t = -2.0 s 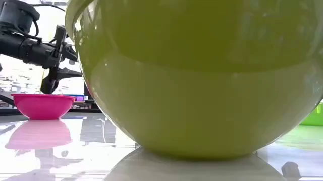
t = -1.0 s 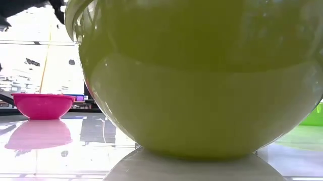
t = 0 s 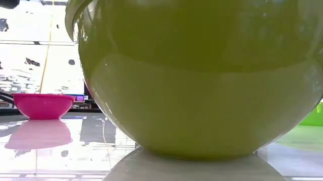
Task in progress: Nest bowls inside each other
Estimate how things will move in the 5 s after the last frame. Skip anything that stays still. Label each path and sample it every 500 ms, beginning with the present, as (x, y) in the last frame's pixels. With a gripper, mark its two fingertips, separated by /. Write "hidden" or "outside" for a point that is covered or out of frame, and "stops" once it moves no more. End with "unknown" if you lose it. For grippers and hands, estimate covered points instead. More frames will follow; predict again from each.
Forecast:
large olive green bowl: (204, 65) (223, 53) (183, 61) (217, 53) (201, 63) (191, 89) (192, 89) (192, 88) (194, 86) (198, 81) (202, 76)
robot's right gripper: (235, 30)/(243, 67) (240, 80)/(253, 113) (231, 72)/(245, 105) (233, 117)/(237, 125) (213, 106)/(217, 112) (216, 63)/(226, 82) (212, 66)/(224, 82) (199, 97)/(212, 107) (193, 113)/(195, 115) (182, 57)/(183, 60) (207, 36)/(209, 40)

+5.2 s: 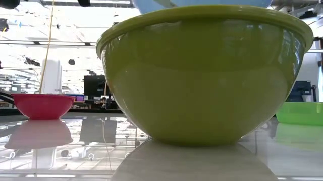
large olive green bowl: (203, 74) (204, 73) (204, 71) (204, 70) (204, 70) (204, 70) (204, 70) (204, 70) (204, 70) (203, 75) (201, 87)
light blue bowl: (202, 10) (202, 43) (203, 61) hidden hidden hidden hidden hidden hidden hidden hidden
teal bowl: hidden hidden hidden hidden hidden hidden hidden hidden hidden (195, 18) (199, 51)
robot's left gripper: outside outside outside outside outside outside (109, 2)/outside (110, 2)/outside (110, 1)/outside (110, 1)/outside outside
robot's right gripper: (210, 54)/(212, 58) (212, 73)/(215, 78) (207, 65)/(218, 85) (185, 41)/(196, 57) (157, 57)/(163, 64) (164, 99)/(167, 101) (169, 113)/(171, 114) (166, 72)/(167, 73) outside outside (180, 62)/(181, 65)

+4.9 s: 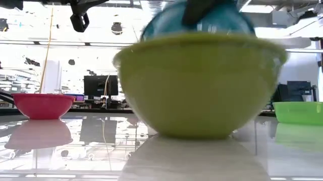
large olive green bowl: (199, 84) (208, 95) (204, 93) stops
teal bowl: (198, 44) (206, 80) hidden hidden hidden hidden hidden hidden hidden hidden hidden
small lime green bowl: (304, 113) (304, 113) (304, 113) (304, 113) (304, 113) (304, 113) (303, 113) (265, 96) (220, 16) (201, 30) hidden
robot's left gripper: outside outside outside (98, 16)/(96, 2) (98, 16)/(96, 2) (98, 16)/(96, 2) (99, 17)/(97, 4) (102, 17)/(102, 4) (109, 26)/(110, 14) (122, 19)/(123, 7) (123, 12)/outside
robot's right gripper: (182, 46)/(182, 50) (191, 104)/(192, 104) (163, 86)/(175, 96) (251, 38)/(254, 44) (304, 68)/(306, 75) (293, 100)/(300, 107) (291, 134)/(299, 138) (243, 93)/(243, 94) outside (192, 24)/(191, 27) (192, 93)/(192, 94)

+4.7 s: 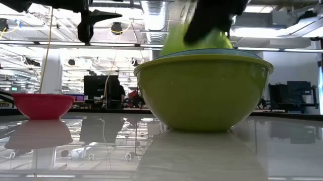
small pink bowl: (43, 106) (43, 106) (43, 106) (43, 106) (44, 106) (110, 69) (169, 10) (187, 40) (202, 63) hidden hidden
robot's left gripper: (123, 14)/(123, 2) (122, 16)/(123, 3) (98, 20)/(98, 5) (58, 76)/(60, 73) (53, 109)/(55, 110) (124, 49)/(124, 49) outside (219, 32)/(219, 32) (215, 67)/(217, 66) (234, 51)/(259, 33) outside
robot's right gripper: (183, 56)/(183, 58) (192, 98)/(193, 101) (170, 12)/(180, 40) outside/(213, 10) outside/(229, 4) outside/(256, 9) (280, 9)/(289, 25) outside/(300, 25) outside/(313, 17) outside/(313, 14) outside

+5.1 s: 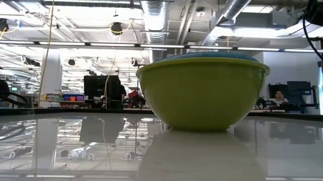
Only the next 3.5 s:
robot's left gripper: outside outside (95, 28)/(96, 11) (86, 49)/(90, 37) (81, 59)/(88, 50) (81, 75)/(88, 66) (80, 76)/(86, 72) (77, 82)/(83, 81)
robot's right gripper: outside outside/(301, 8) (291, 29)/(285, 49) (286, 45)/(280, 55) (281, 56)/(277, 68) (274, 65)/(274, 75) (287, 100)/(291, 108) (290, 104)/(294, 112)

